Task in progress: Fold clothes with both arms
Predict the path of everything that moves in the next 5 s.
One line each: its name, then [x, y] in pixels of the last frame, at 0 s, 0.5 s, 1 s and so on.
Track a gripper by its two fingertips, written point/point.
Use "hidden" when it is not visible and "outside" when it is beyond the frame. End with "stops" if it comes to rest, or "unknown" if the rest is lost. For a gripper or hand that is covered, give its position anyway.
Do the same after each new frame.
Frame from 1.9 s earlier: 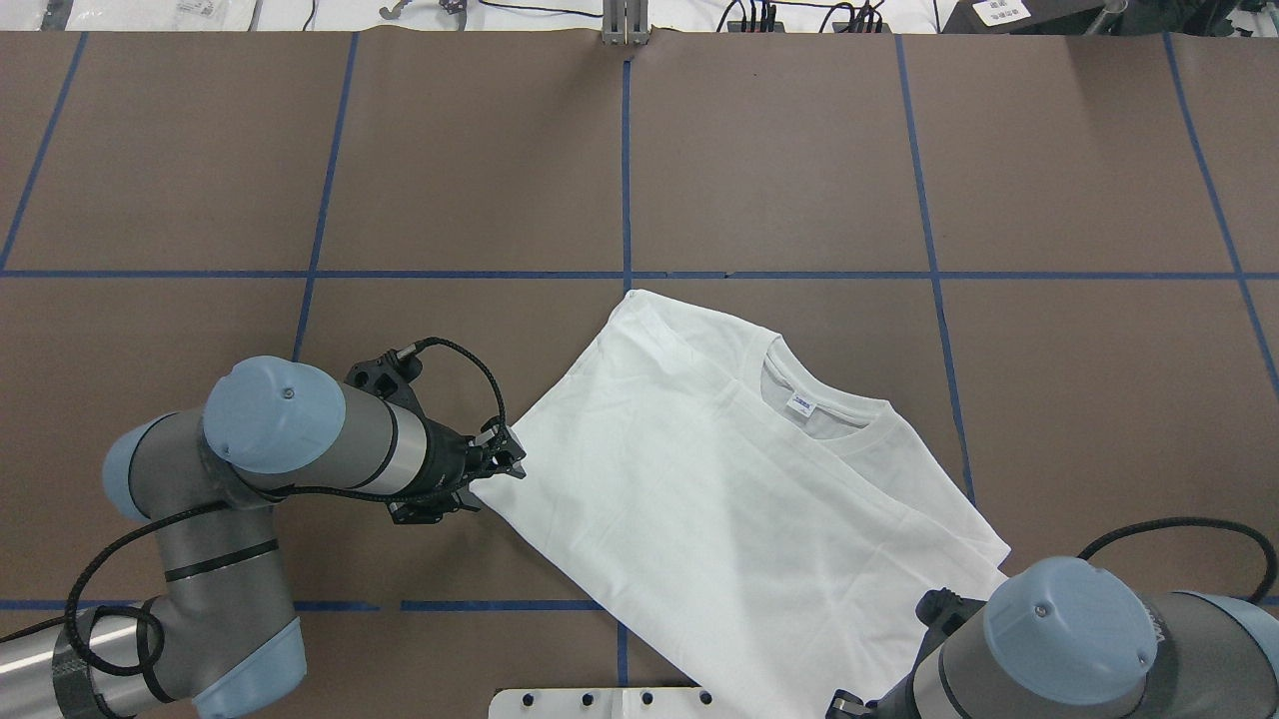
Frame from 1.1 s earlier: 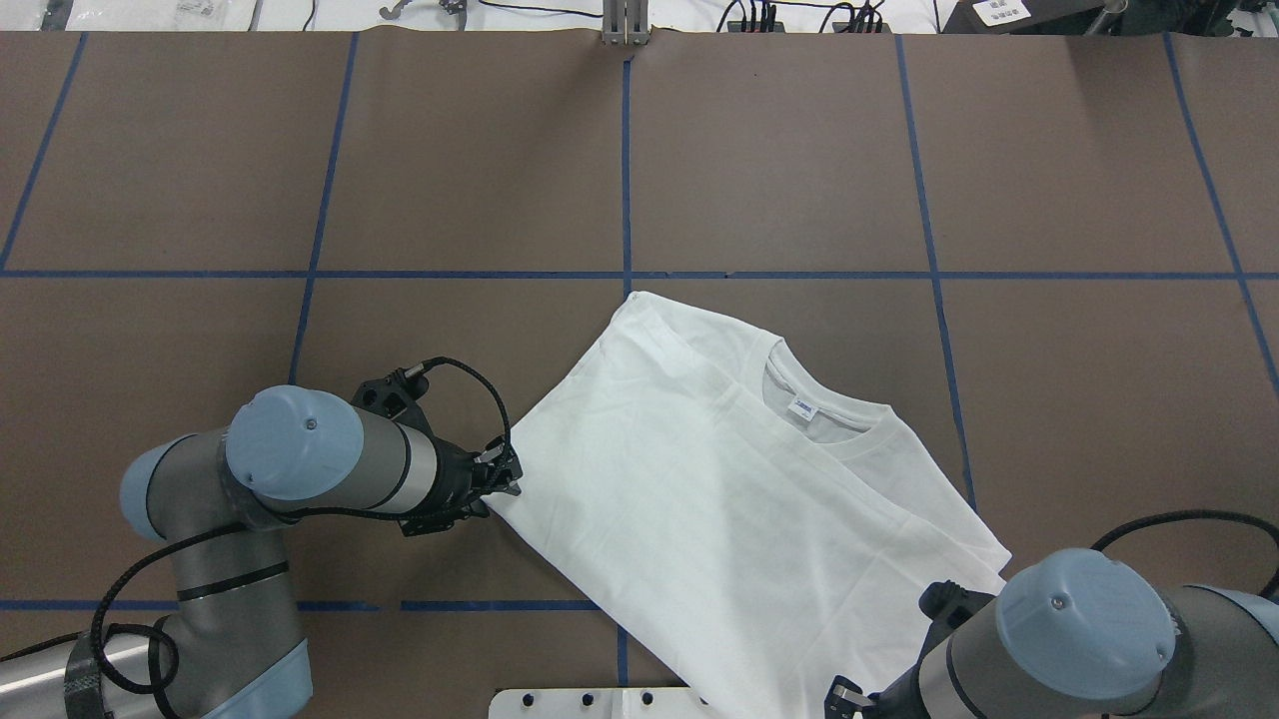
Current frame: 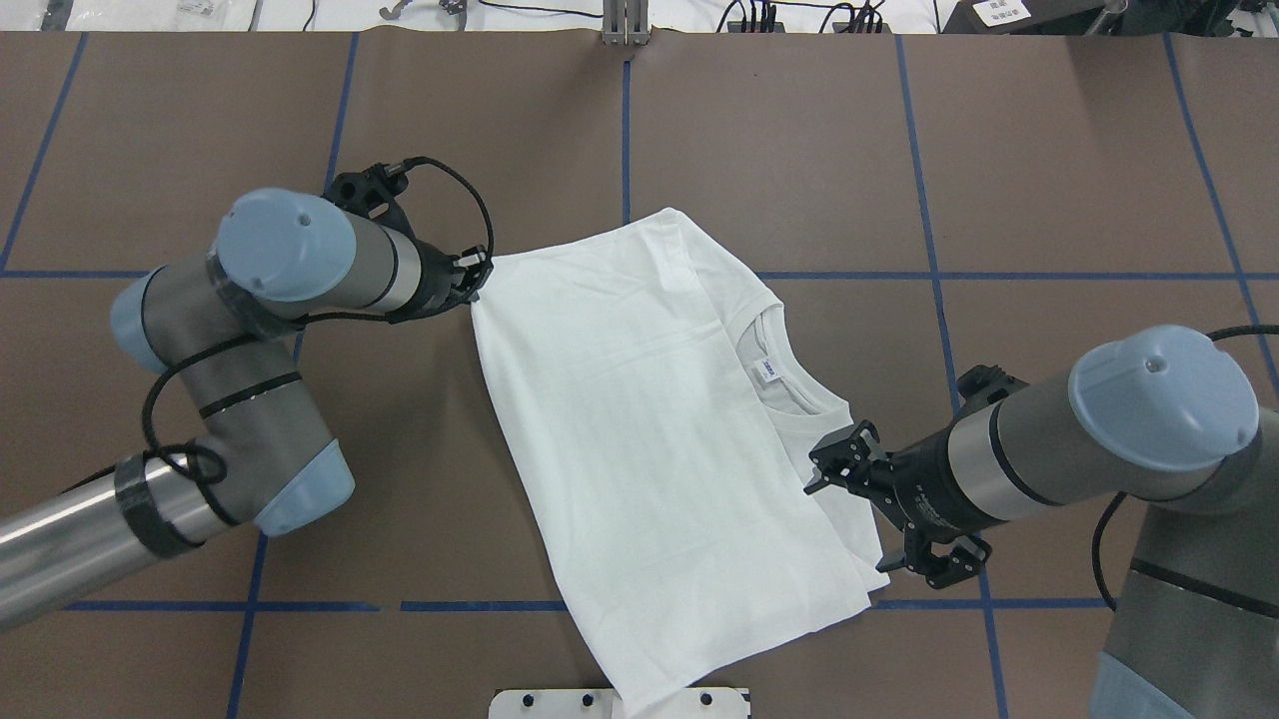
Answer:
white T-shirt: [668, 441] [626, 373] [616, 360] stops
robot's left gripper: [474, 297]/[475, 296] [497, 176]/[498, 176] [495, 161]/[515, 149] [470, 167]/[497, 149] [463, 170]/[489, 152] [458, 171]/[485, 154] [445, 211]/[472, 192] [451, 292]/[479, 270] [462, 384]/[491, 361] [469, 461]/[498, 437] [461, 556]/[496, 528]
robot's right gripper: [811, 492]/[877, 563] [800, 416]/[862, 482] [758, 454]/[818, 511] [725, 496]/[772, 562] [708, 512]/[751, 579] [710, 520]/[751, 585] [708, 527]/[741, 577] [710, 529]/[738, 573] [720, 538]/[729, 553] [728, 541]/[729, 543] [734, 543]/[735, 545]

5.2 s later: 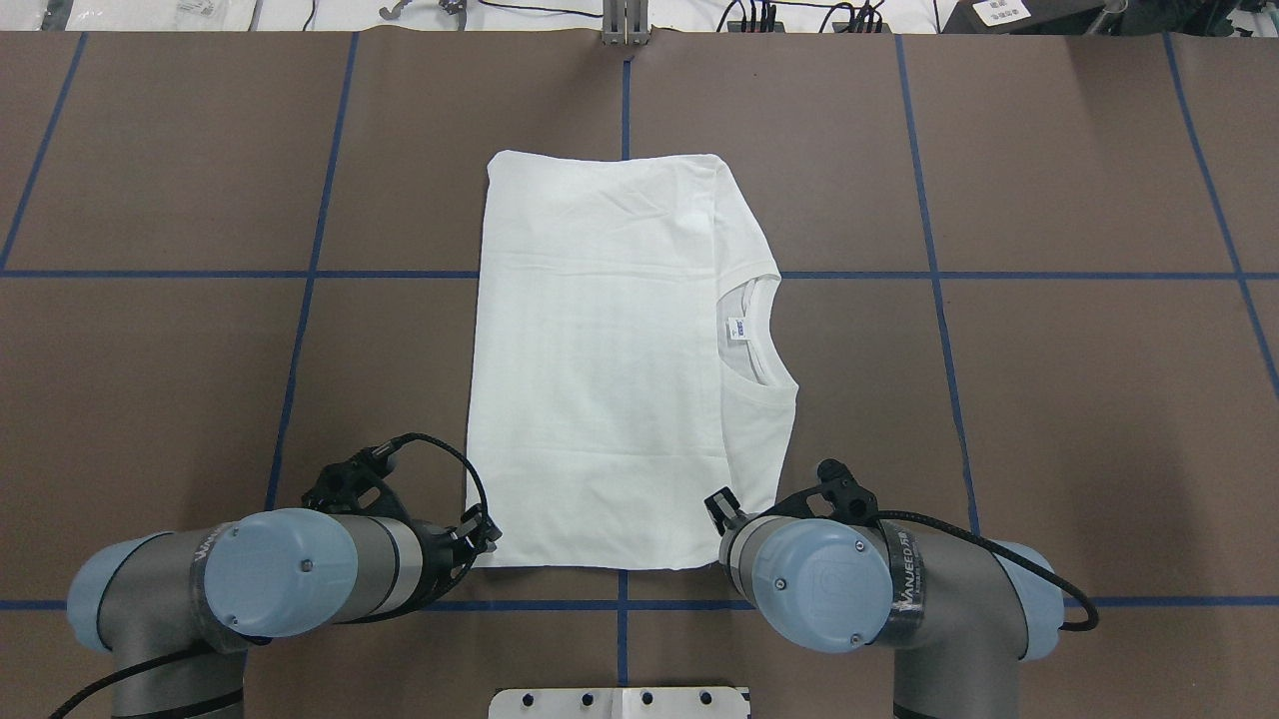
white T-shirt: [621, 364] [621, 364] [621, 364] [617, 426] [611, 445] [604, 399] [605, 372] [599, 356] [596, 343] stops
robot's left gripper: [453, 571]/[491, 542] [454, 577]/[486, 552] [476, 552]/[477, 551] [486, 619]/[487, 618] [474, 644]/[475, 643] [459, 464]/[461, 463] [450, 318]/[451, 317] [454, 265]/[455, 264] [443, 241]/[444, 240] [389, 199]/[421, 183] [292, 172]/[328, 168]
robot's right gripper: [734, 544]/[735, 545] [734, 545]/[735, 547] [734, 545]/[736, 547] [744, 582]/[745, 584] [766, 586]/[767, 588] [742, 436]/[743, 438] [704, 309]/[705, 310] [679, 264]/[680, 265] [661, 229]/[675, 246] [705, 160]/[756, 208] [876, 150]/[940, 185]

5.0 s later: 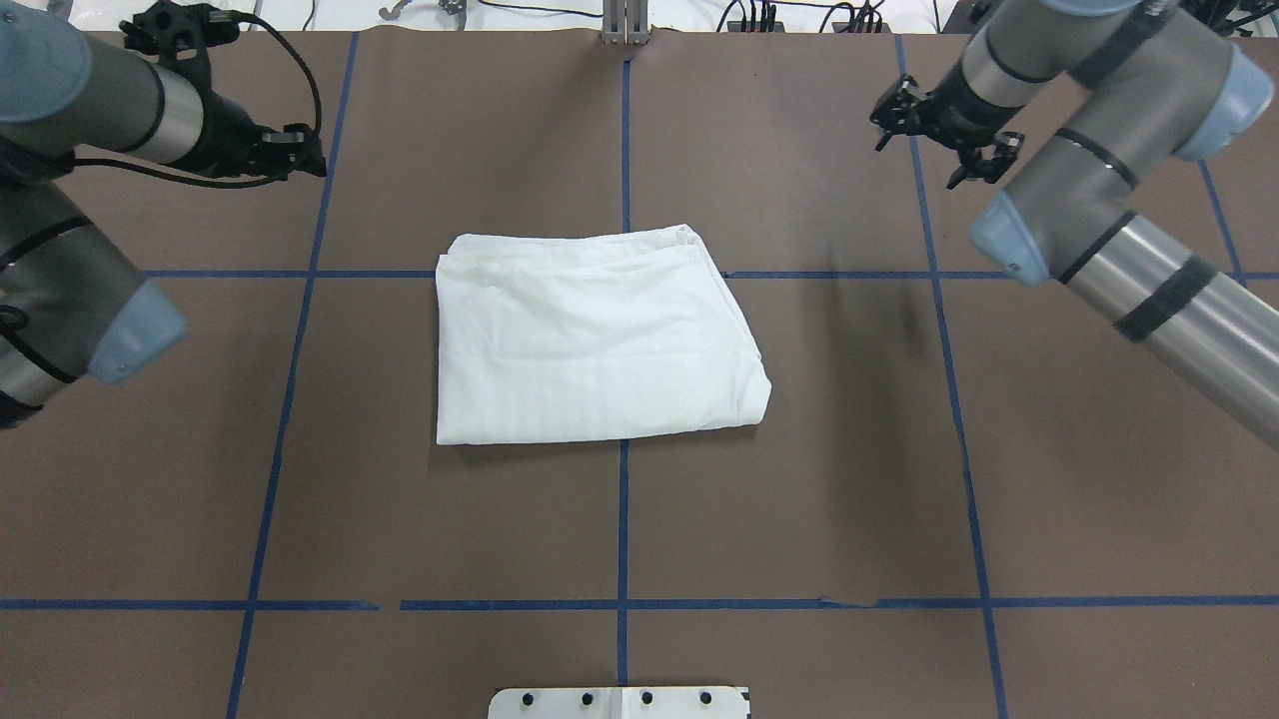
robot's left gripper: [287, 171]/[323, 168] [42, 151]/[79, 166] outside outside outside outside outside outside outside outside outside
robot's right gripper: [882, 150]/[947, 184] [1134, 166]/[1207, 178] outside outside outside outside outside outside outside outside outside

